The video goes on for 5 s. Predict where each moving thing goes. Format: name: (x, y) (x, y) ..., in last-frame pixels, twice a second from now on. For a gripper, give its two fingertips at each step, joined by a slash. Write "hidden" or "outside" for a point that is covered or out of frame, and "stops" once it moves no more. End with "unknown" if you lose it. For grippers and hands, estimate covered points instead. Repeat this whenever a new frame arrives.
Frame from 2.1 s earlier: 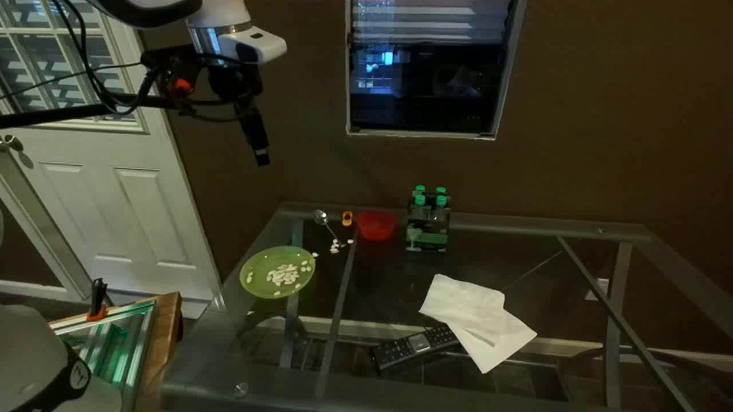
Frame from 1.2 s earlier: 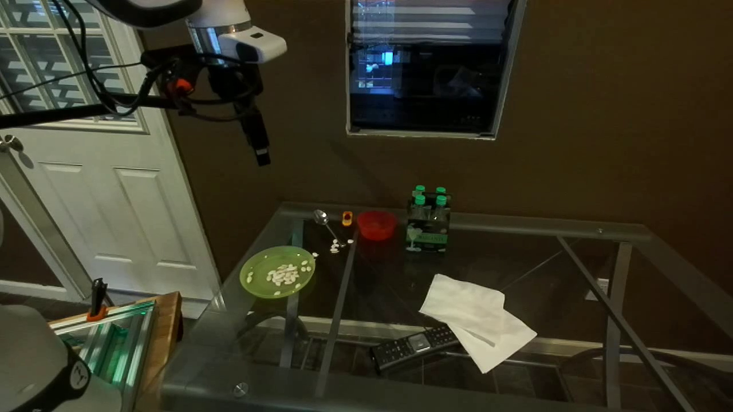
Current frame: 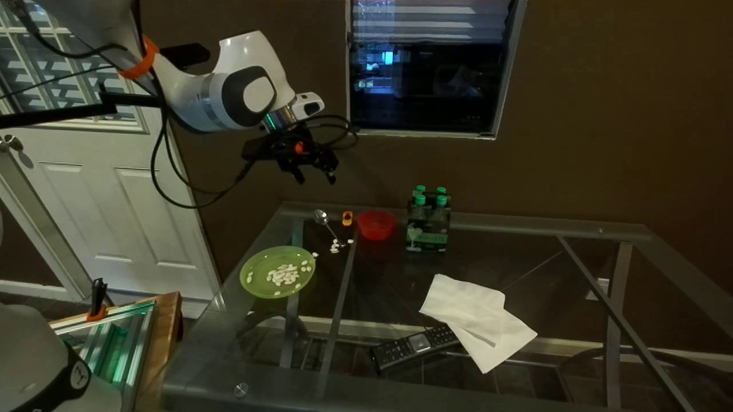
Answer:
gripper: (333, 181)/(305, 182) (332, 186)/(302, 188) (325, 200)/(295, 207) (324, 204)/(298, 214) (325, 208)/(299, 219) (334, 214)/(309, 226) (334, 215)/(313, 226) (331, 223)/(321, 228) (332, 225)/(321, 229) (333, 227)/(324, 230) (334, 231)/(327, 233)

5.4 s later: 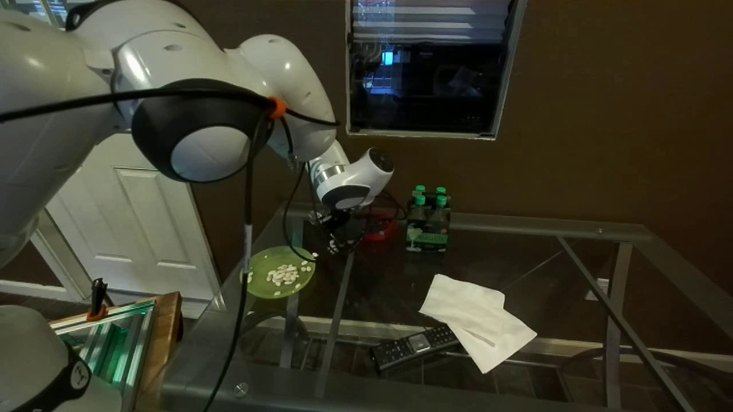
metal spoon: (323, 225) (321, 222) (318, 216) (307, 220) (294, 232) (283, 245) (270, 259) (254, 273) (245, 275) (249, 269) (249, 270)
gripper: (330, 232)/(328, 233) (330, 229)/(328, 229) (323, 223)/(321, 223) (309, 230)/(306, 230) (298, 245)/(295, 245) (283, 262)/(280, 261) (277, 269)/(274, 269) (258, 288)/(255, 287) (244, 291)/(241, 289) (251, 285)/(249, 283) (241, 286)/(239, 283)

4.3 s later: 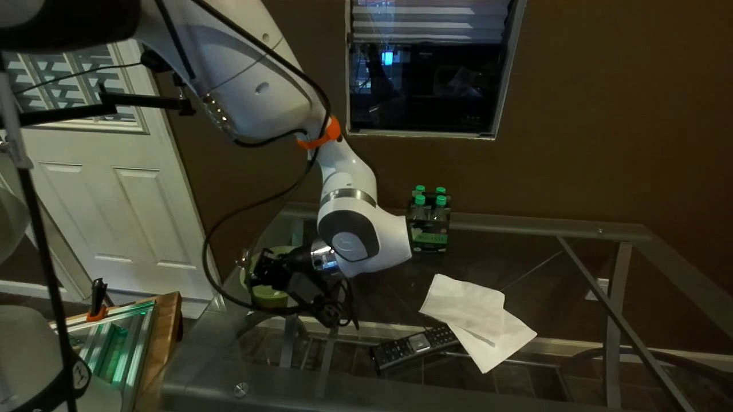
metal spoon: (250, 269) (249, 270) (249, 272) (254, 275) (255, 278) (255, 278) (255, 278) (259, 279) (263, 279) (267, 280) (270, 281)

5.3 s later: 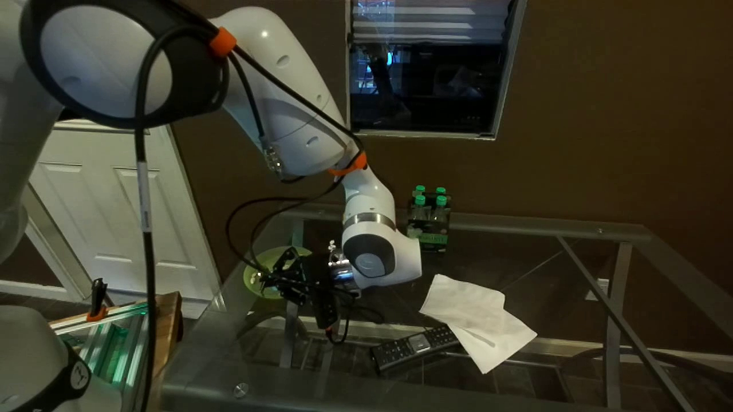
metal spoon: (274, 282) (278, 282) (287, 281) (293, 280) (297, 280) (303, 280) (307, 279) (309, 278) stops
green plate: (281, 272) (285, 272) (292, 271) (296, 270) (300, 270) (302, 270) (302, 270) (302, 269) (302, 269) (301, 268) (297, 267)
gripper: (263, 287)/(262, 283) (266, 288)/(265, 284) (273, 288)/(272, 285) (279, 287)/(278, 284) (283, 289)/(282, 286) (291, 293)/(290, 290) (292, 293)/(291, 290) (294, 291)/(293, 288) (299, 287)/(298, 284) (301, 286)/(300, 283) (306, 293)/(300, 274)

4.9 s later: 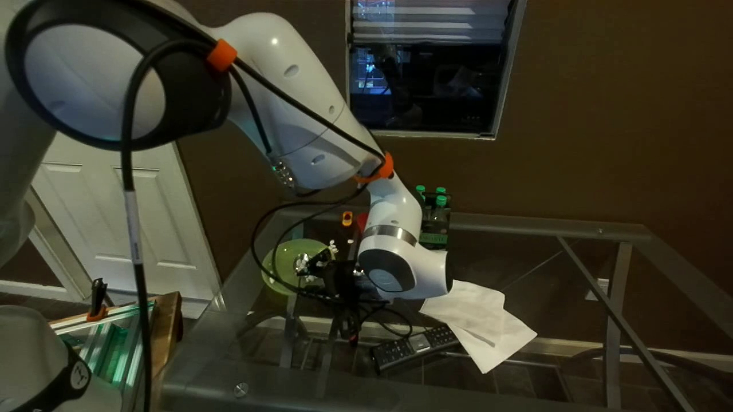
metal spoon: (313, 277) (315, 279) (317, 282) (313, 294) (297, 288) (289, 287) stops
green plate: (298, 267) (294, 267) (290, 268) (283, 277) (276, 280) stops
pile of small white pieces: (308, 269) (309, 269) (310, 269) (305, 273) (297, 277) stops
gripper: (304, 291)/(299, 277) (312, 294)/(302, 265) (316, 291)/(302, 259) (313, 284)/(297, 253) (303, 284)/(286, 253) (291, 283)/(272, 253) (289, 281)/(261, 256) (280, 283)/(242, 266) (271, 286)/(227, 275) (289, 279)/(244, 273) (314, 273)/(268, 282)

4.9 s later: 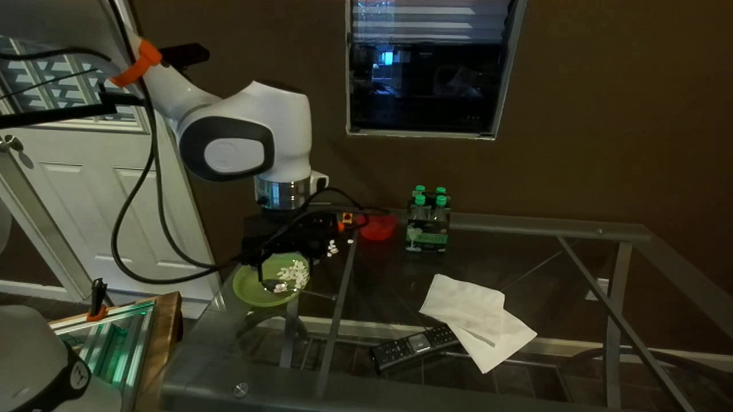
gripper: (310, 273)/(265, 278) (320, 257)/(278, 276) (305, 217)/(274, 240) (288, 228)/(265, 252) (289, 233)/(266, 256) (296, 247)/(270, 270) (294, 259)/(272, 279) (296, 277)/(287, 287) (298, 282)/(291, 290) stops

